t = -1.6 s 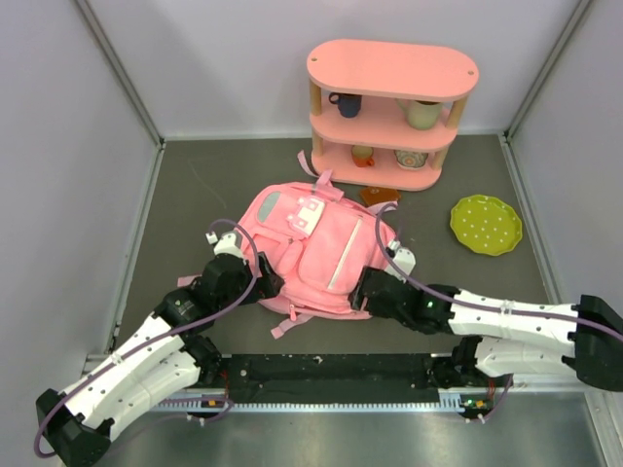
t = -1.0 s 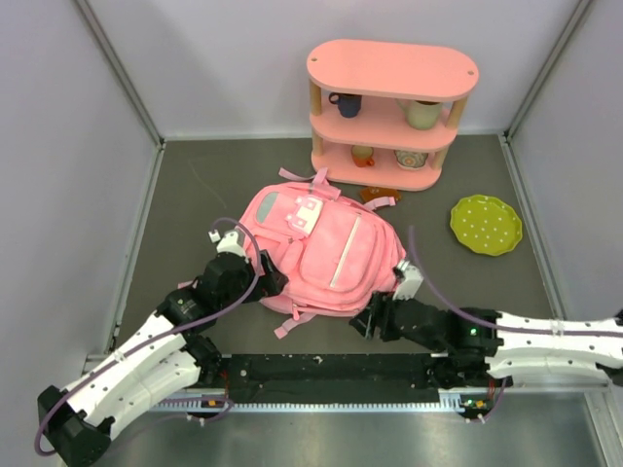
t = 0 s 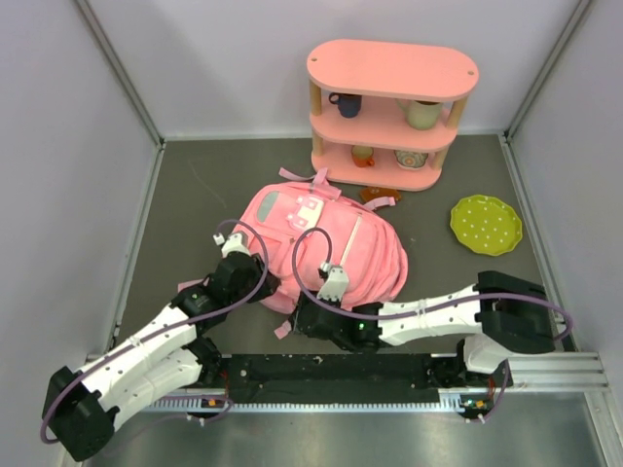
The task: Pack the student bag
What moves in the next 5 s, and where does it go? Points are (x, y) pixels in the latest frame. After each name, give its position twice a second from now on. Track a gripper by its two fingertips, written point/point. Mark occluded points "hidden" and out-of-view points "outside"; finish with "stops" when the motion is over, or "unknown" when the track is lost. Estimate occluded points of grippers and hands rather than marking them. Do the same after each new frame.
pink backpack: (320, 249) (320, 249) (320, 249) (320, 249) (318, 248) (316, 248) (314, 248) (314, 248) (314, 248) (304, 248) (297, 249)
robot's left gripper: (268, 284)/(278, 281) (271, 282)/(276, 280) (271, 281)/(277, 280) (271, 279)/(276, 277) (270, 279)/(275, 277) (264, 276)/(270, 275) (257, 286)/(282, 276) (263, 313)/(281, 299) (274, 306)/(274, 306) (253, 297)/(253, 297) (233, 293)/(242, 286)
robot's right gripper: (291, 316)/(308, 317) (287, 312)/(300, 313) (296, 311)/(296, 311) (306, 309)/(306, 309) (329, 315)/(330, 315) (352, 317)/(352, 317) (353, 317)/(353, 317) (352, 317)/(353, 317) (352, 317)/(352, 317) (359, 316)/(360, 316) (361, 313)/(362, 313)

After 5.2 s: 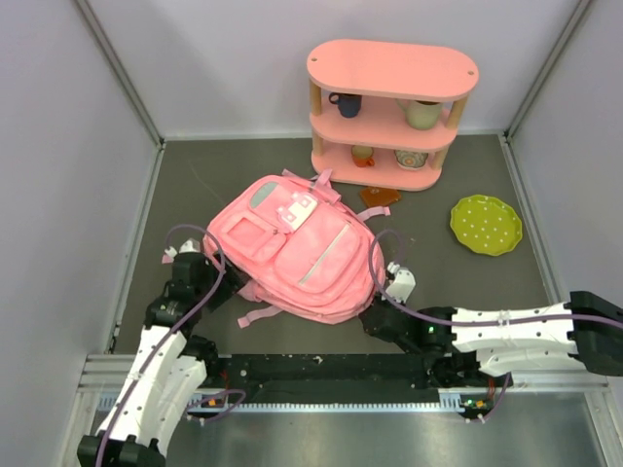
pink backpack: (296, 249) (296, 249) (296, 249) (296, 249) (291, 249) (281, 249) (284, 252) (302, 253) stops
robot's left gripper: (229, 293)/(249, 277) (244, 304)/(260, 285) (265, 318)/(286, 301) (294, 311)/(316, 297) (296, 293)/(297, 293) (267, 294)/(267, 294) (272, 297)/(273, 297) (273, 292)/(281, 291) (259, 301)/(284, 291) (293, 319)/(318, 307) (294, 304)/(294, 304)
robot's right gripper: (362, 314)/(362, 314) (363, 315)/(363, 315) (363, 315)/(363, 315) (363, 314)/(363, 314) (360, 312)/(361, 312) (352, 303)/(353, 303) (359, 304)/(359, 305) (361, 324)/(362, 324) (365, 319)/(365, 319) (365, 319)/(365, 319) (363, 313)/(363, 313)

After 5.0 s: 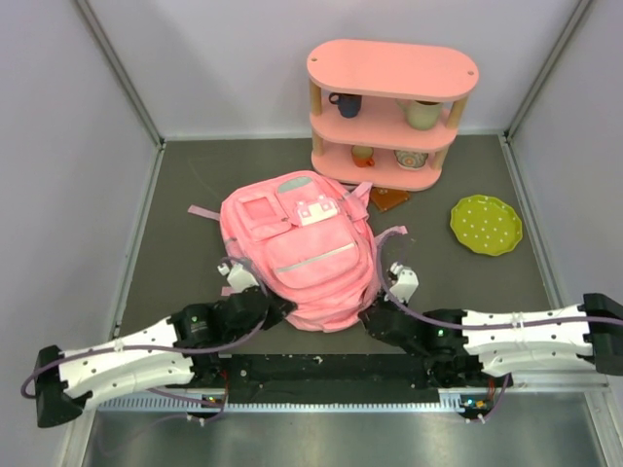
pink backpack: (302, 249) (290, 259) (290, 262) (290, 262) (292, 264) (293, 265) (294, 265) (293, 267) (293, 269) (294, 270) (298, 271)
robot's left gripper: (292, 304)/(292, 304) (257, 310)/(257, 309) (228, 306)/(243, 295) (271, 286)/(304, 287) (332, 285)/(356, 306) (344, 297)/(365, 317) (345, 296)/(355, 302) (349, 302)/(349, 302) (328, 314)/(328, 314) (306, 320)/(306, 320) (307, 323)/(319, 333)
robot's right gripper: (362, 312)/(363, 312) (365, 302)/(366, 302) (365, 298)/(365, 298) (365, 299)/(366, 299) (368, 298)/(369, 298) (372, 298)/(372, 298) (372, 298)/(373, 298) (373, 298)/(373, 298) (367, 283)/(367, 283) (358, 274)/(359, 274) (377, 272)/(379, 272)

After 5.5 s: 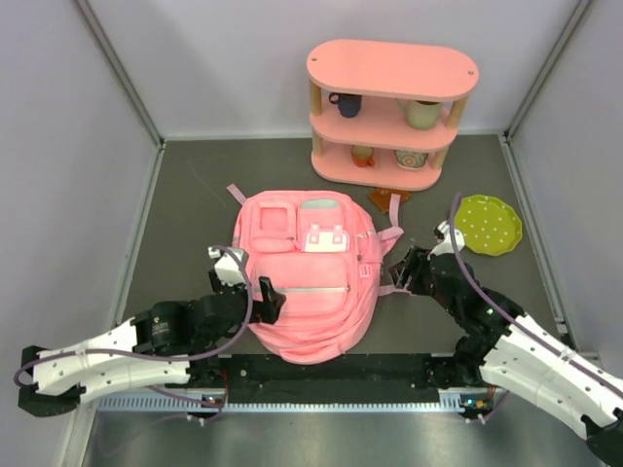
brown leather wallet: (388, 197) (388, 197) (388, 197) (388, 199) (388, 199) (390, 200) (398, 209) (415, 229) hidden hidden (419, 235)
robot's left gripper: (250, 290)/(283, 296) (234, 293)/(269, 293) (240, 286)/(274, 286) (243, 284)/(277, 283) (243, 282)/(277, 282) (243, 283)/(276, 283) (242, 284)/(275, 284) (242, 284)/(275, 285) (246, 290)/(278, 288) (249, 321)/(275, 306) (240, 303)/(269, 289)
robot's right gripper: (391, 268)/(409, 270) (400, 237)/(421, 241) (380, 207)/(405, 216) (368, 186)/(394, 200) (372, 193)/(396, 206) (379, 201)/(392, 209) (394, 220)/(404, 226) (416, 253)/(435, 266) (380, 247)/(402, 248) (357, 294)/(377, 292) (343, 312)/(362, 309)

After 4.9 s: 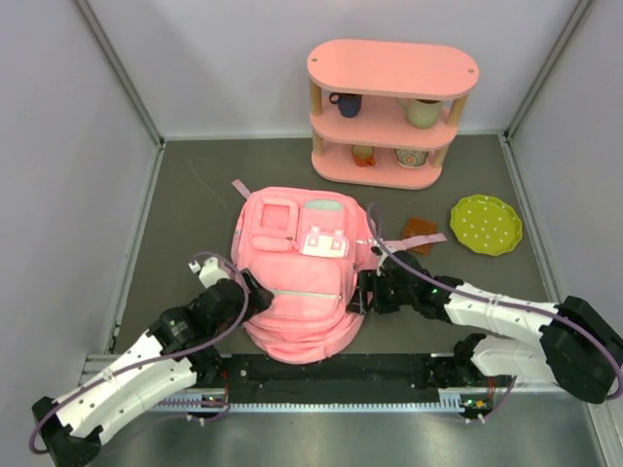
robot's left gripper: (243, 309)/(270, 295) (239, 291)/(269, 279) (237, 292)/(267, 282) (238, 295)/(268, 286) (238, 295)/(269, 288) (238, 296)/(269, 288) (239, 298)/(270, 290) (240, 299)/(271, 291) (240, 298)/(269, 289) stops
robot's right gripper: (347, 309)/(366, 307) (344, 305)/(363, 298) (346, 289)/(362, 271) (341, 299)/(346, 273) (336, 298)/(337, 279) (336, 296)/(336, 291) (336, 300)/(336, 300) (333, 301)/(333, 300) (331, 304)/(331, 304) (310, 319)/(310, 319) (291, 316)/(291, 316)

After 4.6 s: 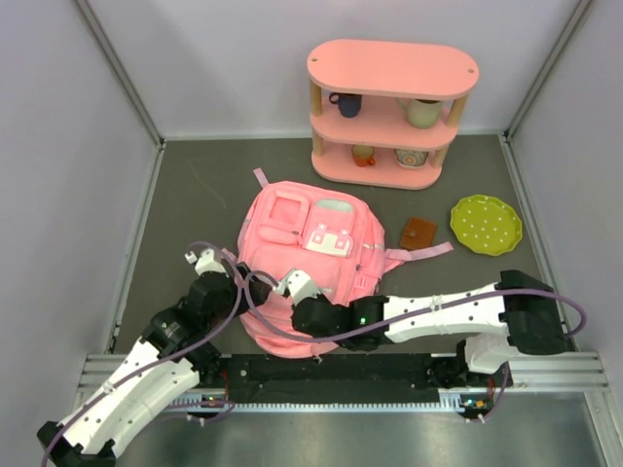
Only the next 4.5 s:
pink backpack: (308, 268) (308, 268) (306, 267) (305, 266) (322, 250) stops
brown leather wallet: (419, 233) (419, 233) (419, 235) (419, 235) (426, 220) (431, 214) stops
robot's left gripper: (242, 299)/(269, 288) (242, 298)/(267, 284) (218, 283)/(241, 266) (201, 286)/(226, 266) (236, 291)/(256, 275) (267, 289)/(275, 283) (279, 286)/(279, 286) (275, 287)/(275, 287) (250, 289)/(266, 284) (251, 276)/(271, 272)
robot's right gripper: (308, 318)/(308, 318) (284, 316)/(284, 316) (262, 307)/(262, 307) (254, 303)/(254, 303) (305, 285)/(305, 285) (305, 286)/(305, 286) (286, 283)/(286, 283) (268, 279)/(272, 278) (322, 244)/(353, 241) (415, 202)/(442, 220)

